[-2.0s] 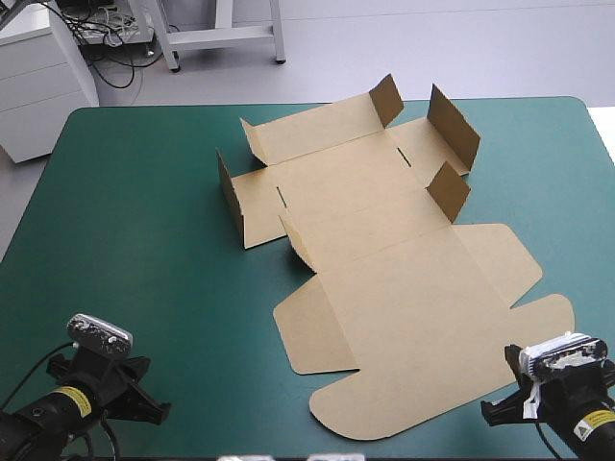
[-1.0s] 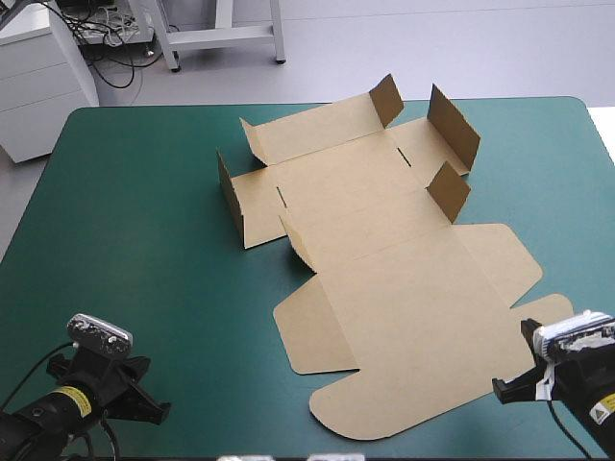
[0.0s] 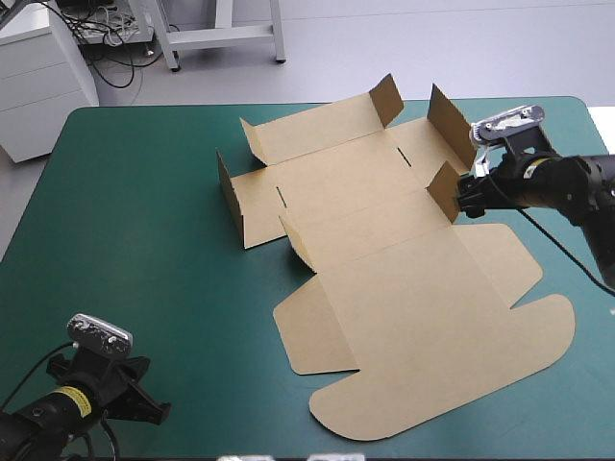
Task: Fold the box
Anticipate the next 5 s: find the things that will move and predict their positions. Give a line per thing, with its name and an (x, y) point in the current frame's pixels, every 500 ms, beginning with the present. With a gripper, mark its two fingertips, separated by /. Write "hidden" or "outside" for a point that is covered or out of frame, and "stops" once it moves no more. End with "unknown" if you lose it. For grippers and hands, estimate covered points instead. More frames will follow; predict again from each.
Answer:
brown cardboard box: (394, 263) (394, 263) (394, 263) (394, 263) (395, 263) (398, 259) (364, 246) (353, 259) (342, 272) (331, 286) (332, 290)
right gripper: (458, 202)/(461, 182) (432, 168)/(439, 153) (433, 177)/(441, 162) (432, 190)/(447, 179) (440, 186)/(446, 182) (436, 177)/(442, 173) (388, 154)/(393, 150) (365, 166)/(368, 161) (342, 178)/(343, 173) (319, 190)/(319, 184) (320, 190)/(317, 172)

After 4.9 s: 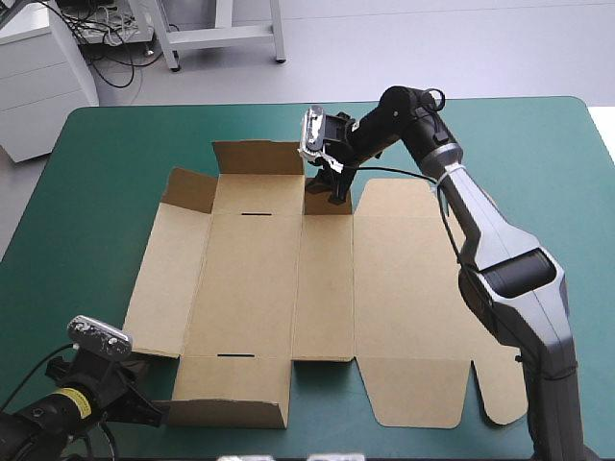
left gripper: (146, 364)/(167, 408) (146, 364)/(167, 408) (146, 364)/(167, 408) (146, 364)/(167, 408) (146, 363)/(167, 407) (139, 352)/(159, 400) (131, 321)/(148, 374) (167, 278)/(178, 317) (203, 236)/(207, 259) (174, 207)/(157, 219) (128, 214)/(107, 221)
right gripper: (315, 196)/(313, 181) (345, 161)/(338, 132) (390, 123)/(407, 104) (459, 166)/(490, 143) (487, 260)/(519, 232) (491, 348)/(518, 308) (493, 359)/(521, 316) stops

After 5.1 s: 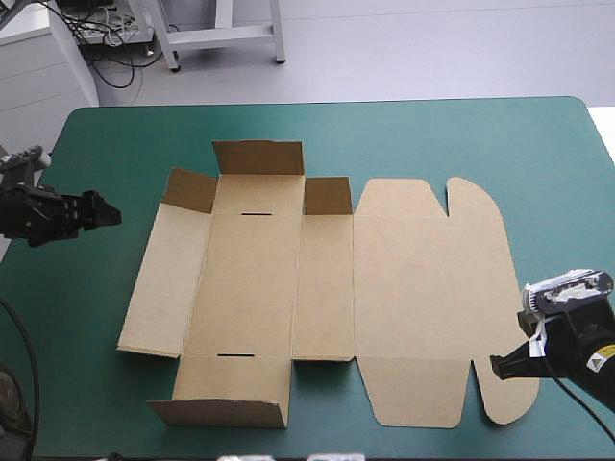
brown cardboard box: (332, 290) (332, 290) (332, 290) (332, 290) (333, 290) (348, 293) (355, 287) (347, 286) (343, 299) (341, 317) (328, 321)
left gripper: (119, 217)/(98, 223) (154, 280)/(126, 297) (180, 296)/(154, 309) (181, 300)/(173, 304) (175, 302)/(171, 307) (190, 296)/(186, 301) (205, 243)/(200, 248) (234, 210)/(230, 209) (253, 198)/(250, 193) (257, 205)/(255, 200) (260, 211)/(256, 206)
right gripper: (493, 359)/(521, 316) (490, 361)/(516, 316) (490, 361)/(516, 316) (490, 361)/(516, 316) (490, 361)/(516, 316) (490, 363)/(515, 318) (490, 364)/(515, 319) (490, 362)/(516, 318) (490, 360)/(516, 316) (492, 349)/(518, 305) (495, 325)/(523, 281)

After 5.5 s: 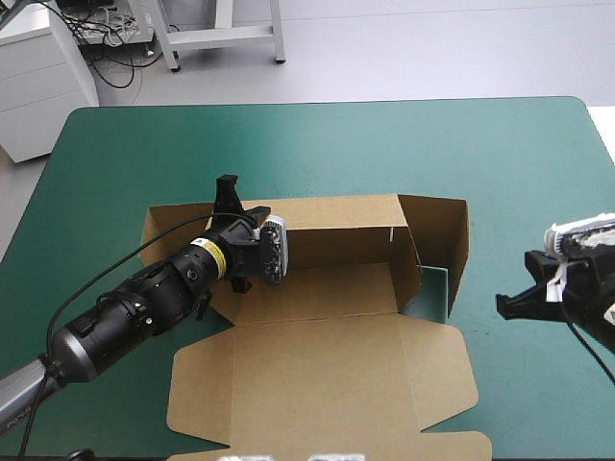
left gripper: (262, 216)/(258, 213) (268, 215)/(251, 247) stops
right gripper: (499, 301)/(528, 256) (488, 191)/(485, 167) (454, 161)/(457, 144) (440, 171)/(447, 153) (435, 191)/(442, 175) (437, 223)/(440, 211) (425, 251)/(427, 241) (408, 260)/(410, 251) (390, 267)/(393, 260) (371, 264)/(376, 257) (363, 271)/(380, 258)

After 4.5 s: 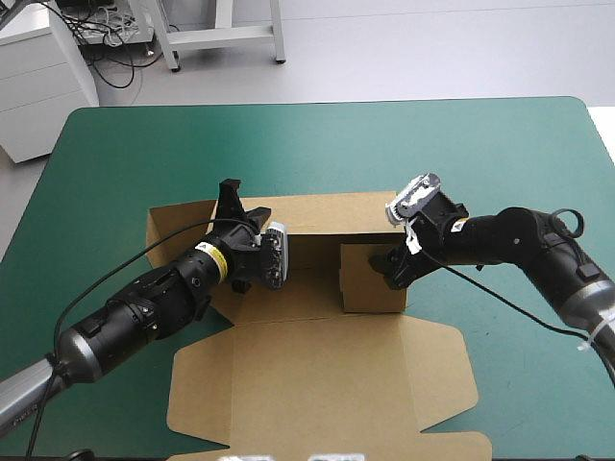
left gripper: (269, 212)/(252, 245) (270, 216)/(253, 249) (268, 216)/(252, 249) (269, 217)/(252, 251) (268, 215)/(252, 250) (267, 214)/(253, 248) (264, 213)/(251, 247) (263, 213)/(253, 253) (263, 213)/(258, 264) (278, 216)/(271, 278) (285, 217)/(285, 288)
right gripper: (372, 264)/(376, 257) (362, 271)/(379, 258) (377, 263)/(391, 256) (377, 263)/(391, 256) (374, 274)/(400, 262) (370, 283)/(403, 266) (378, 270)/(395, 261) (384, 260)/(392, 255) (385, 256)/(392, 251) (383, 252)/(390, 247) (382, 251)/(389, 246)

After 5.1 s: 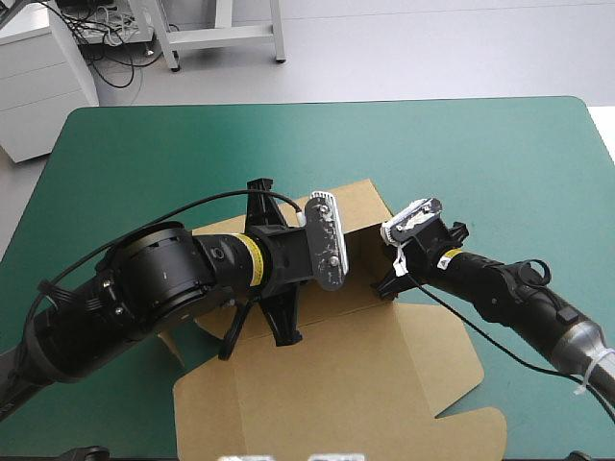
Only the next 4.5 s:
brown cardboard box: (309, 331) (309, 331) (312, 329) (326, 326) (340, 323) (347, 320) stops
left gripper: (286, 217)/(287, 290) (203, 193)/(211, 253) (127, 182)/(145, 232) (124, 191)/(146, 243) (122, 196)/(147, 250) (125, 196)/(149, 249) stops
right gripper: (382, 251)/(389, 246) (382, 250)/(389, 245) (385, 247)/(391, 242) (402, 236)/(409, 232) (408, 221)/(415, 219) (397, 208)/(408, 204) (386, 194)/(398, 190) (379, 202)/(390, 196) (373, 211)/(382, 204) (374, 217)/(382, 210)

